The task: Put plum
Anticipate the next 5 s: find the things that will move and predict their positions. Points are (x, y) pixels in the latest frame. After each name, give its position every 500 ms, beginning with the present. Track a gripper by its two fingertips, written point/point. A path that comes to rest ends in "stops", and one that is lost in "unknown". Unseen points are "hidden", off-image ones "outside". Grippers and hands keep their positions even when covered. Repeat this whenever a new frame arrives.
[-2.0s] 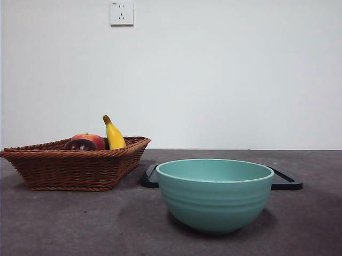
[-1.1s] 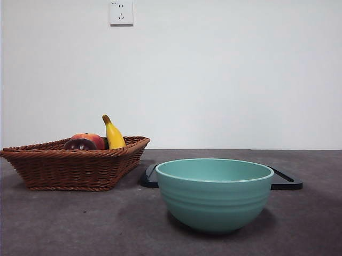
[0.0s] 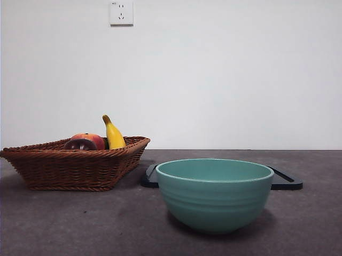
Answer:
dark purple plum: (81, 155) (81, 155) (81, 155) (81, 155) (81, 155) (81, 155) (81, 155) (79, 146) (117, 46) (190, 117) (212, 169)
left gripper: outside outside outside outside (37, 62)/(74, 44) (62, 132)/(97, 126) (65, 159)/(99, 157) (69, 152)/(97, 150) (103, 58)/(134, 55) (175, 128)/(213, 123) (200, 178)/(239, 174)

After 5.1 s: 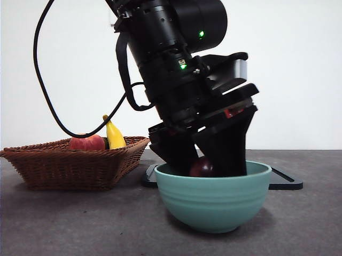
dark purple plum: (212, 182) (208, 185) (213, 187) (213, 187) (213, 187) (213, 187) (213, 187) (207, 156) (203, 122) (211, 138) (211, 156)
teal ribbed bowl: (213, 195) (210, 194) (215, 196) (215, 196) (215, 196) (215, 196) (215, 196) (209, 163) (204, 127) (211, 142) (211, 161)
left gripper: (202, 189)/(239, 187) (199, 171)/(246, 167) (176, 77)/(218, 64) (69, 15)/(101, 0) (34, 63)/(53, 0) stops
right gripper: outside outside outside outside outside (285, 66)/(320, 102) (244, 158)/(278, 167) (234, 151)/(255, 152) (230, 120)/(239, 120) (234, 136)/(239, 136) (233, 131)/(243, 133)

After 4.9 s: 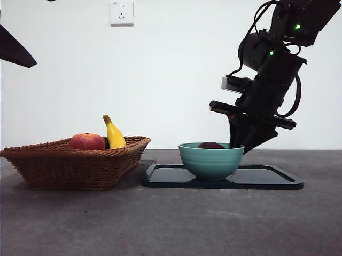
dark purple plum: (211, 156) (211, 156) (211, 156) (211, 156) (211, 156) (211, 156) (211, 156) (211, 156) (211, 156) (211, 154) (204, 117)
left gripper: (34, 66)/(53, 0) (34, 66)/(53, 0) (34, 66)/(53, 0) (36, 65)/(55, 0) (57, 57)/(79, 0) (137, 52)/(168, 16) (189, 103)/(220, 91) (197, 140)/(227, 139) (204, 156)/(230, 156) (205, 155)/(226, 154) (196, 117)/(218, 114)
right gripper: (232, 155)/(239, 156) (239, 72)/(257, 78) (285, 11)/(305, 26) (316, 36)/(335, 58) (316, 36)/(335, 59) (317, 37)/(335, 59) (322, 40)/(340, 61) stops

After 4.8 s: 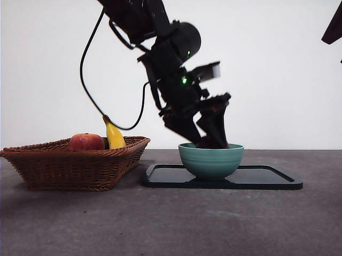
dark purple plum: (212, 149) (189, 62) (115, 23) (69, 43) (71, 127) (77, 154) (80, 155) stops
left gripper: (205, 149)/(227, 148) (179, 62)/(202, 57) (102, 23)/(129, 22) (55, 42)/(84, 41) (61, 126)/(87, 122) (65, 152)/(92, 150) (62, 121)/(93, 116) (60, 64)/(87, 35) (52, 45)/(75, 1) (44, 47)/(65, 0) (44, 47)/(66, 0)
right gripper: (324, 42)/(341, 63) (323, 38)/(341, 59) (323, 31)/(341, 52) (323, 27)/(340, 49) (323, 27)/(340, 49) (323, 27)/(340, 49) (323, 27)/(340, 49) (322, 26)/(340, 48) (321, 27)/(340, 49) (305, 37)/(326, 57) (250, 79)/(276, 91)

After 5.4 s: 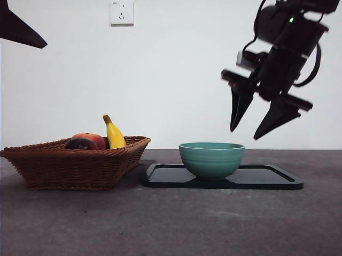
teal ribbed bowl: (211, 161) (212, 160) (221, 93) (227, 72) (224, 149) (220, 193) stops
left gripper: (45, 46)/(66, 0) (45, 46)/(66, 0) (45, 46)/(66, 0) (45, 46)/(66, 0) (45, 46)/(66, 0) (45, 46)/(66, 0) (45, 46)/(66, 0) (45, 46)/(66, 0) (45, 46)/(66, 0) (49, 35)/(61, 10) (52, 25)/(56, 19)
right gripper: (231, 131)/(255, 139) (234, 151)/(243, 153) (247, 89)/(252, 90) (255, 64)/(263, 66) (253, 135)/(261, 136) (245, 177)/(262, 178) (243, 130)/(271, 136) (268, 40)/(294, 64) (290, 6)/(314, 43) (295, 15)/(309, 36) (297, 21)/(302, 27)

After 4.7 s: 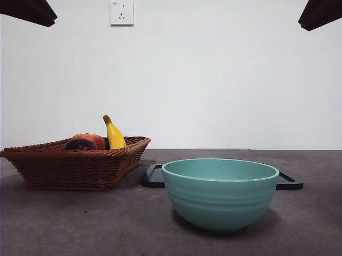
right gripper: (300, 22)/(305, 29) (294, 19)/(300, 25) (294, 19)/(299, 25) (294, 19)/(299, 25) (294, 19)/(299, 25) (294, 19)/(299, 25) (294, 19)/(299, 25) (294, 19)/(299, 25) (294, 19)/(299, 25) (294, 19)/(300, 26) (323, 9)/(326, 14)

